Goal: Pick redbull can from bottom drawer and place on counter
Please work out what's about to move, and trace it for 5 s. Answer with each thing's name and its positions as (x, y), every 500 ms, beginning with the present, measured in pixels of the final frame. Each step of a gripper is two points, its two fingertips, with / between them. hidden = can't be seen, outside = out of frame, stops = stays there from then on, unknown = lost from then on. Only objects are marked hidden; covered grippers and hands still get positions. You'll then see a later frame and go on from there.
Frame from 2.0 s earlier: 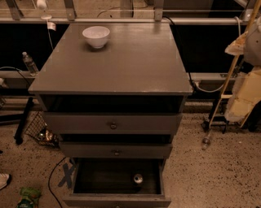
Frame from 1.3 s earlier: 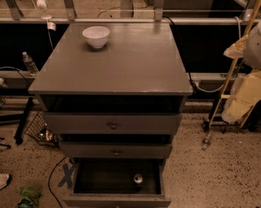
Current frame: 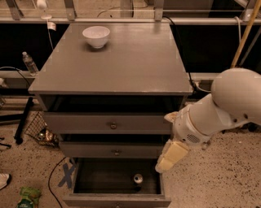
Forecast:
robot gripper: (158, 170)/(165, 117) (155, 185)/(166, 138) (150, 203)/(164, 165) (147, 206)/(162, 175) (146, 206)/(161, 175) (146, 200)/(160, 172) (144, 198)/(156, 172) (140, 197)/(152, 171) (136, 197)/(147, 171) (134, 196)/(143, 172) (132, 194)/(138, 175)

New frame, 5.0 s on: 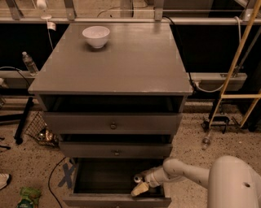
Red Bull can: (138, 182) (134, 182) (135, 180) (142, 176) (145, 174) (142, 170) (139, 162) (135, 162) (124, 160) (109, 156) (103, 150)
robot gripper: (132, 194)/(138, 175) (132, 187)/(133, 176) (135, 183)/(136, 173) (142, 180)/(143, 170) (145, 179)/(147, 168) (142, 175)/(143, 163) (139, 167)/(140, 154) (136, 167)/(137, 154) (126, 166)/(126, 151) (111, 162)/(109, 147) (104, 156)/(101, 141)

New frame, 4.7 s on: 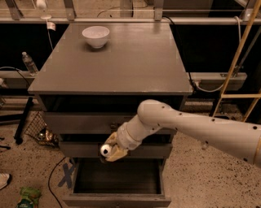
Red Bull can: (105, 154) (102, 148) (94, 140) (83, 132) (78, 130) (71, 115) (69, 106) (71, 96) (77, 77) (88, 70) (99, 62)
robot gripper: (107, 160)/(104, 145) (103, 155)/(100, 139) (95, 147)/(91, 131) (85, 138)/(79, 122) (80, 136)/(75, 119) (71, 120)/(67, 104) (69, 112)/(65, 95) (71, 101)/(68, 85) (75, 82)/(75, 66) (85, 71)/(86, 57) (95, 61)/(97, 48)

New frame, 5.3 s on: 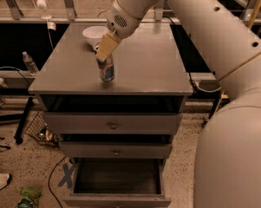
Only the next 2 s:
Red Bull can: (104, 63) (109, 64) (109, 64) (107, 64) (106, 65)
robot gripper: (99, 60)/(102, 48) (104, 60)/(108, 48) (104, 59)/(108, 48) (101, 60)/(106, 47) (95, 62)/(107, 45)

